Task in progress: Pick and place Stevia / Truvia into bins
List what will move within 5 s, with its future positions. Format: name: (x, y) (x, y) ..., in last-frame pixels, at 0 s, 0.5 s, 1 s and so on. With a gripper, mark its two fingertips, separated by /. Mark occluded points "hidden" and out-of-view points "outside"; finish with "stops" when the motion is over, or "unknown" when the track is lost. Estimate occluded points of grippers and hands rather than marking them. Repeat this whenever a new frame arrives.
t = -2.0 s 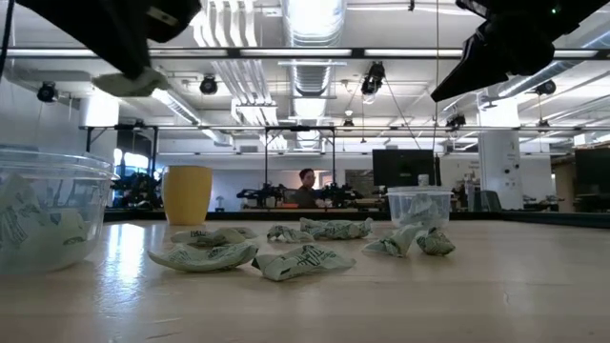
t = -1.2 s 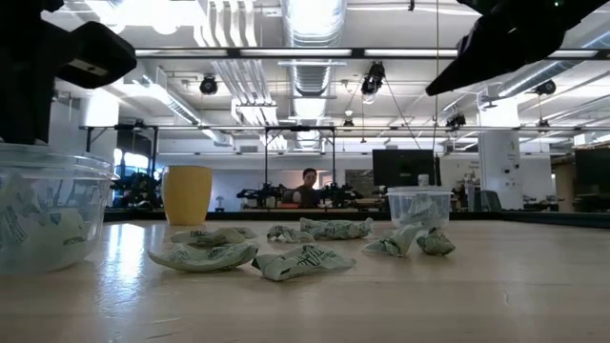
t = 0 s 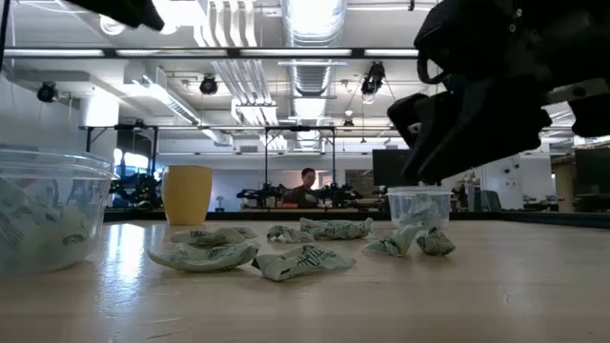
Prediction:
green and white sweetener packet: (436, 242) (436, 243) (438, 245) (440, 242) (424, 211) (403, 135) (410, 154) (417, 185) (419, 203) stops
robot's left gripper: (162, 24)/(144, 22) (159, 31)/(143, 29) (160, 28)/(144, 26) (161, 27)/(145, 24) (161, 27)/(145, 25) (161, 27)/(145, 25) (164, 29)/(149, 27) (166, 29)/(151, 27) (175, 38)/(163, 37) (224, 131)/(213, 135) (238, 196)/(229, 200)
robot's right gripper: (423, 179)/(411, 179) (429, 205)/(414, 204) (438, 234)/(424, 231) (441, 243)/(436, 242) (426, 209)/(426, 209) (399, 123)/(399, 123) (408, 156)/(408, 156) (413, 171)/(413, 170) (411, 164)/(413, 160) (409, 126)/(408, 123) (415, 102)/(411, 101)

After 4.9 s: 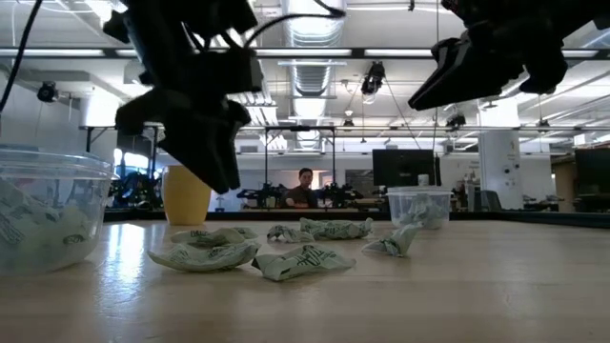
green and white sweetener packet: (232, 234) (229, 234) (227, 233) (239, 203) (173, 168) (87, 134) (26, 148) (41, 151) (48, 196) stops
robot's left gripper: (235, 185)/(226, 190) (234, 224)/(225, 228) (221, 230)/(221, 230) (236, 203)/(236, 203) (194, 119)/(194, 119) (96, 106)/(96, 106) (19, 160)/(19, 160) (43, 148)/(39, 148) (76, 111)/(31, 106) (168, 6)/(152, 2) (164, 21)/(149, 19)
robot's right gripper: (415, 107)/(412, 106) (416, 101)/(412, 100) (416, 101)/(412, 101) (416, 102)/(413, 101) (418, 104)/(414, 104) (419, 105)/(416, 106) (420, 105)/(416, 106) (421, 113)/(418, 113) (434, 108)/(424, 110) (424, 200)/(408, 200) (423, 212)/(396, 210)

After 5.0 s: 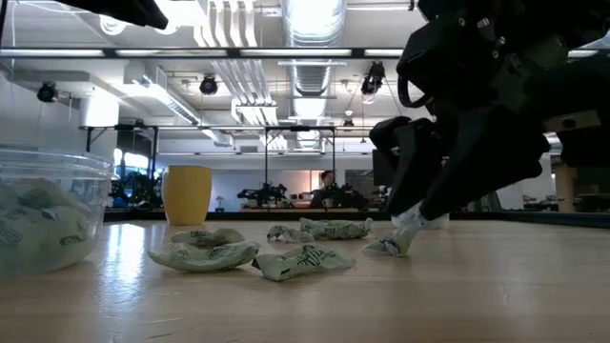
green and white sweetener packet: (394, 241) (391, 242) (393, 211) (397, 163) (412, 158) (415, 175) (422, 202) stops
robot's left gripper: (164, 21)/(149, 19) (166, 20)/(150, 18) (166, 21)/(150, 18) (167, 22)/(152, 19) (175, 5)/(159, 3) (176, 5)/(162, 4) (176, 5)/(162, 4) (189, 54)/(177, 55) (223, 126)/(211, 126) (235, 200)/(223, 202) (225, 225)/(212, 226)
robot's right gripper: (423, 212)/(396, 210) (417, 235)/(393, 231) (407, 226)/(407, 226) (401, 135)/(401, 135) (411, 157)/(411, 157) (414, 175)/(414, 175) (414, 175)/(415, 174) (406, 158)/(407, 156) (410, 112)/(408, 112) (414, 105)/(412, 106) (415, 106)/(412, 107)

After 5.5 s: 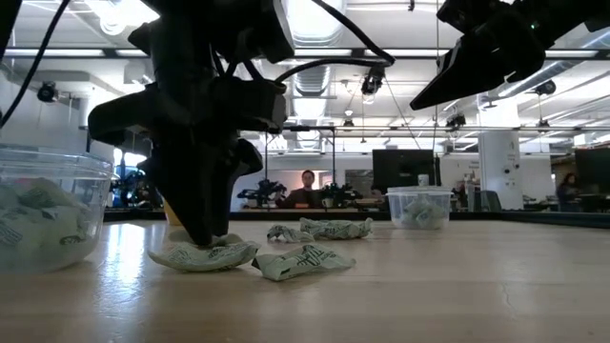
green and white sweetener packet: (205, 240) (219, 200) (200, 141) (106, 92) (35, 128) (21, 173) stops
robot's left gripper: (217, 241)/(205, 243) (214, 233)/(213, 234) (216, 145)/(215, 145) (110, 91)/(107, 91) (43, 138)/(39, 138) (46, 146)/(22, 145) (136, 74)/(113, 75) (181, 7)/(175, 9) (180, 15)/(174, 18) stops
robot's right gripper: (415, 107)/(413, 108) (416, 109)/(414, 110) (419, 112)/(417, 113) (422, 114)/(419, 115) (421, 114)/(419, 115) (422, 104)/(419, 106) (426, 85)/(417, 89) (370, 166)/(363, 165) (353, 208)/(348, 205) (350, 217)/(347, 213) (354, 233)/(351, 229)

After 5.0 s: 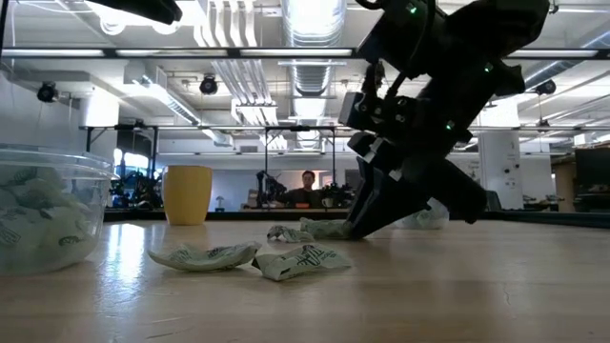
green and white sweetener packet: (333, 230) (349, 206) (366, 183) (385, 166) (412, 173) (418, 182) (418, 189) (418, 196) stops
robot's left gripper: (180, 14)/(174, 17) (180, 14)/(174, 16) (180, 14)/(174, 16) (180, 14)/(174, 17) (181, 13)/(175, 16) (181, 13)/(175, 16) (185, 46)/(175, 48) (232, 102)/(224, 105) (275, 185)/(268, 189) (277, 228)/(269, 232) (278, 224)/(270, 227)
robot's right gripper: (354, 233)/(351, 229) (353, 234)/(351, 231) (349, 207)/(349, 207) (406, 160)/(406, 160) (426, 175)/(426, 175) (431, 183)/(432, 180) (421, 157)/(423, 151) (422, 101)/(419, 98) (421, 83)/(418, 81) stops

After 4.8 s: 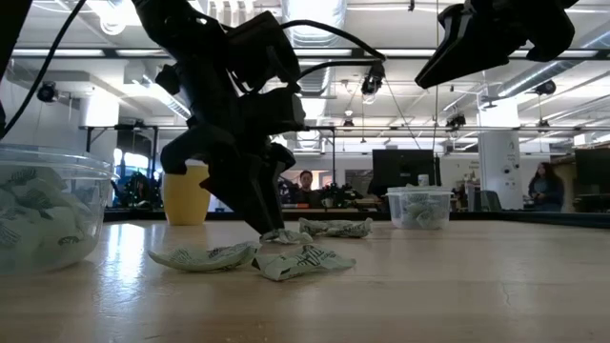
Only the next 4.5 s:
green and white sweetener packet: (285, 236) (282, 236) (282, 236) (280, 235) (279, 233) (241, 174) (188, 106) (122, 106) (66, 127) (40, 170)
robot's left gripper: (276, 228)/(267, 231) (278, 223)/(271, 226) (273, 221)/(264, 222) (276, 232)/(267, 234) (270, 234)/(270, 234) (251, 181)/(251, 181) (186, 112)/(186, 112) (106, 131)/(105, 131) (76, 128)/(75, 128) (41, 177)/(40, 177)
robot's right gripper: (422, 85)/(419, 83) (423, 87)/(420, 86) (425, 91)/(422, 89) (425, 91)/(422, 90) (425, 93)/(423, 91) (427, 96)/(424, 95) stops

